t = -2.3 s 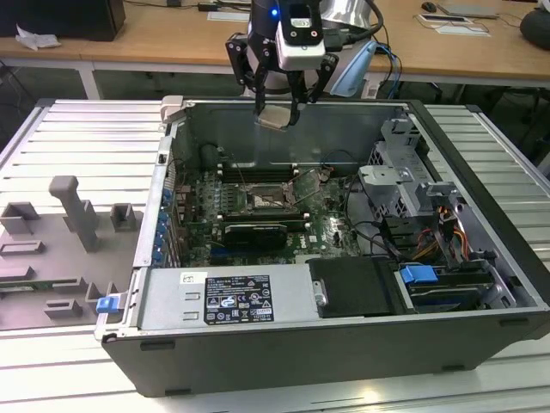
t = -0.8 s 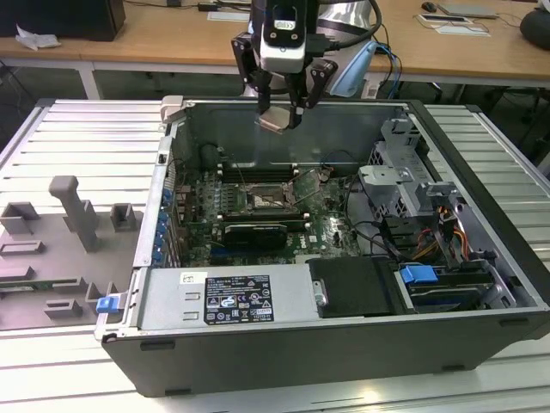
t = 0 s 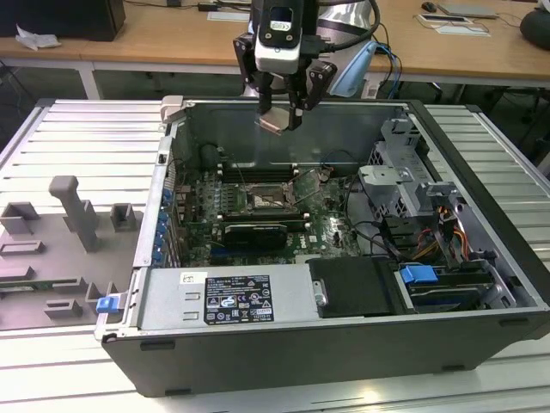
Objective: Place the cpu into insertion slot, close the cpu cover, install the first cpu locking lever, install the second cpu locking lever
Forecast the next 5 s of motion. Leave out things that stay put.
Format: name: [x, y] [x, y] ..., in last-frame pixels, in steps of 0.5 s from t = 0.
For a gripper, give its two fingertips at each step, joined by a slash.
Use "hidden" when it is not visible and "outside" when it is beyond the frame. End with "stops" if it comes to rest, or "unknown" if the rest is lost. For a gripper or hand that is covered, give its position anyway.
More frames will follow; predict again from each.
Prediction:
silver square CPU: [275, 120] [275, 121] [275, 121] [276, 122] [276, 123] [277, 125] [277, 126] [277, 128] [277, 131] [278, 133] [278, 136]
gripper: [292, 130]/[267, 118] [292, 131]/[268, 118] [292, 132]/[269, 118] [292, 133]/[270, 119] [292, 134]/[271, 120] [292, 136]/[273, 121] [291, 138]/[274, 122] [291, 141]/[273, 125] [290, 144]/[275, 127] [289, 147]/[276, 129] [288, 150]/[278, 132]

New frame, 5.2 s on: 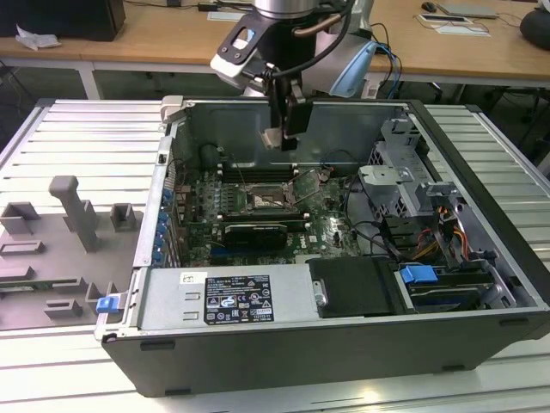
silver square CPU: [278, 138] [278, 141] [278, 143] [278, 145] [278, 147] [277, 149] [277, 151] [276, 153] [275, 156] stops
gripper: [287, 152]/[278, 133] [287, 154]/[279, 136] [286, 157]/[279, 138] [286, 159]/[280, 140] [285, 161]/[280, 142] [284, 163]/[280, 144] [283, 165]/[279, 146] [281, 168]/[278, 149] [280, 170]/[277, 151] stops

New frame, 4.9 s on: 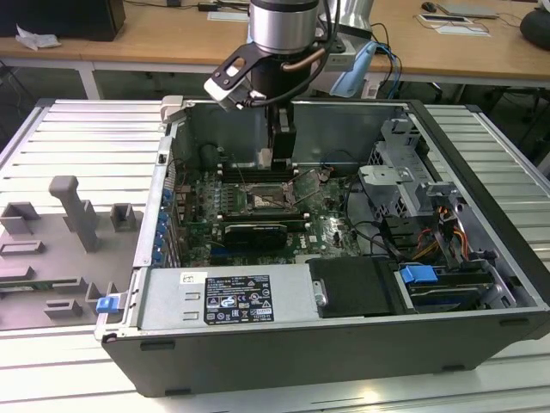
silver square CPU: [274, 159] [274, 161] [273, 163] [272, 166] [272, 168] [272, 169] [271, 171] [271, 173] stops
gripper: [278, 173]/[275, 154] [278, 174]/[275, 155] [278, 177]/[275, 158] [277, 180]/[274, 161] [277, 182]/[274, 163] [277, 183]/[274, 164] [276, 185]/[273, 166] [276, 187]/[273, 168] stops

